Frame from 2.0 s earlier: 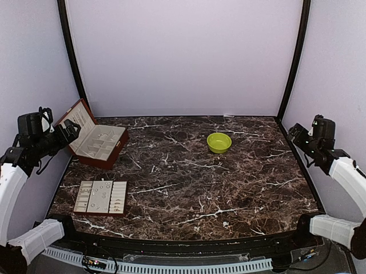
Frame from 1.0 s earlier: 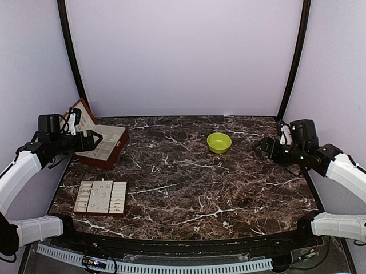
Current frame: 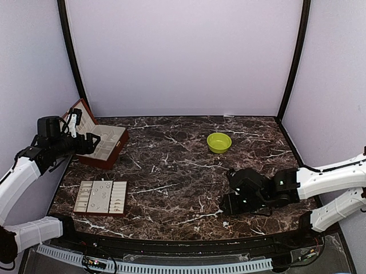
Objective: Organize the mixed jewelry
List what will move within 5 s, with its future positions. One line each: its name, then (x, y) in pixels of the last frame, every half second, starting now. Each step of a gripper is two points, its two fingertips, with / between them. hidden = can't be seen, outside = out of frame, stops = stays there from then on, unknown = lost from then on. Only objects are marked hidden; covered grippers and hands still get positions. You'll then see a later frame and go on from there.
small silver chain jewelry piece: (225, 224) (225, 224) (225, 224) (224, 224) hidden (217, 216) (218, 210) (218, 205) hidden hidden hidden
robot's left gripper: (85, 137)/(100, 139) (85, 139)/(99, 140) (84, 139)/(99, 140) (84, 139)/(99, 140) (84, 139)/(99, 140) (100, 142)/(113, 144) (141, 163)/(150, 169) (162, 172)/(171, 179) (158, 168)/(168, 172) stops
robot's right gripper: (220, 206)/(230, 205) (225, 219)/(232, 217) (227, 223)/(233, 221) (226, 224)/(230, 223) (224, 222)/(225, 222) (220, 211)/(220, 211) (215, 196)/(215, 196) (217, 196)/(217, 196) (216, 211)/(216, 211) (214, 211)/(220, 209) (214, 208)/(219, 207)

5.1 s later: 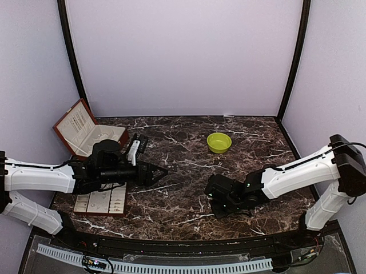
small silver chain jewelry piece: hidden hidden hidden (205, 196) (201, 191) (199, 190) (198, 194) (194, 200) (194, 200) (194, 200) hidden
robot's left gripper: (157, 169)/(167, 172) (157, 169)/(167, 173) (157, 169)/(167, 173) (157, 169)/(167, 172) (158, 172)/(168, 176) (170, 178)/(179, 185) (172, 180)/(182, 185) (177, 184)/(187, 188) (186, 195)/(194, 199) (188, 196)/(194, 199) (188, 198)/(193, 201)
robot's right gripper: (214, 209)/(219, 207) (215, 210)/(219, 208) (216, 209)/(217, 208) (208, 193)/(209, 193) (201, 182)/(201, 182) (199, 181)/(199, 181) (198, 189)/(205, 188) (200, 186)/(216, 185) (211, 180)/(227, 180) (213, 180)/(229, 182) (214, 181)/(230, 183)

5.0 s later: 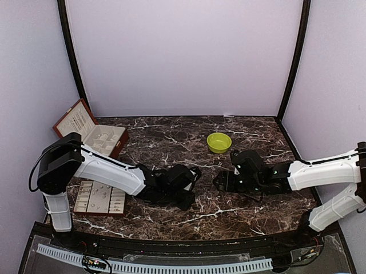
robot's left gripper: (189, 198)/(194, 201) (191, 198)/(194, 200) (190, 200)/(193, 202) (192, 200)/(194, 201) (190, 198)/(191, 198) (190, 187)/(190, 188) (186, 179)/(186, 179) (171, 168)/(172, 168) (156, 155)/(156, 155) (154, 162)/(159, 165) (159, 176)/(168, 180)
robot's right gripper: (214, 181)/(230, 183) (215, 179)/(231, 182) (218, 179)/(234, 182) (218, 178)/(234, 181) (219, 177)/(235, 180) (221, 174)/(237, 178) (230, 169)/(246, 174) (240, 166)/(257, 172) (243, 165)/(260, 172) (240, 168)/(257, 173) (225, 174)/(242, 176)

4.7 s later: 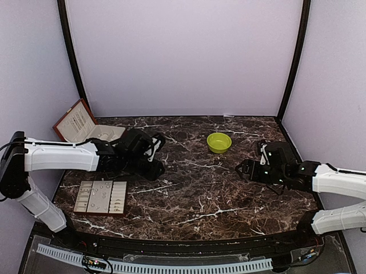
robot's left gripper: (156, 167)/(164, 171) (159, 179)/(168, 183) (153, 175)/(162, 178) (140, 147)/(151, 151) (130, 137)/(142, 143) stops
robot's right gripper: (236, 168)/(253, 172) (219, 175)/(236, 176) (202, 172)/(217, 174) (186, 172)/(199, 174) (170, 174)/(181, 176) (168, 179)/(176, 180) (167, 181)/(174, 182) (165, 183)/(171, 184) (166, 183)/(170, 184) stops

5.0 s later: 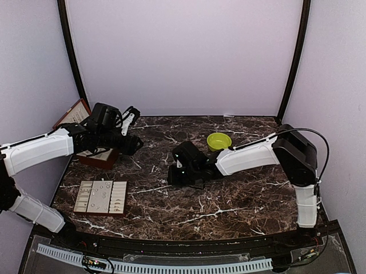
small silver chain jewelry piece: (165, 182) (172, 169) (176, 163) (173, 162) (169, 161) (170, 162) (171, 164) (172, 166) (160, 152) (144, 132) (116, 128)
robot's left gripper: (131, 139)/(143, 145) (138, 136)/(147, 148) (152, 145)/(155, 161) (166, 158)/(168, 174) (170, 160)/(172, 174) (171, 164)/(172, 170) (171, 166)/(172, 167) (172, 165)/(172, 166) (165, 153)/(166, 154) (141, 130)/(142, 130) (114, 123)/(115, 123)
robot's right gripper: (168, 180)/(169, 180) (174, 164)/(174, 164) (177, 155)/(178, 155) (173, 154)/(173, 154) (169, 154)/(169, 154) (168, 154)/(169, 154) (169, 154)/(169, 154) (170, 152)/(181, 154) (186, 138)/(205, 143) (218, 140)/(238, 147) (244, 147)/(262, 155)

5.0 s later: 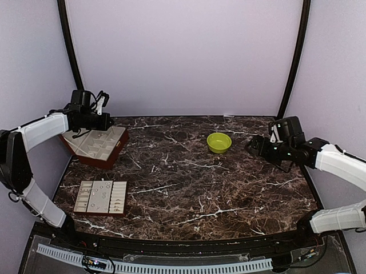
small silver chain jewelry piece: (113, 128) (103, 133) hidden hidden hidden hidden hidden hidden (99, 136) stops
robot's left gripper: (112, 123)/(113, 123) (97, 128)/(98, 128) (98, 138)/(99, 138) (97, 140)/(98, 140) (93, 139)/(94, 139) (96, 138)/(97, 138) (96, 141)/(98, 141) (95, 142)/(100, 142) (93, 135)/(101, 135) (98, 119)/(108, 119) (111, 116)/(121, 116)
robot's right gripper: (246, 147)/(264, 156) (252, 146)/(270, 156) (254, 146)/(271, 157) (253, 147)/(270, 158) (251, 148)/(268, 159) (251, 149)/(268, 160) (251, 150)/(268, 161) (252, 150)/(268, 161) (253, 149)/(269, 160) (253, 154)/(267, 164) (236, 176)/(250, 183)

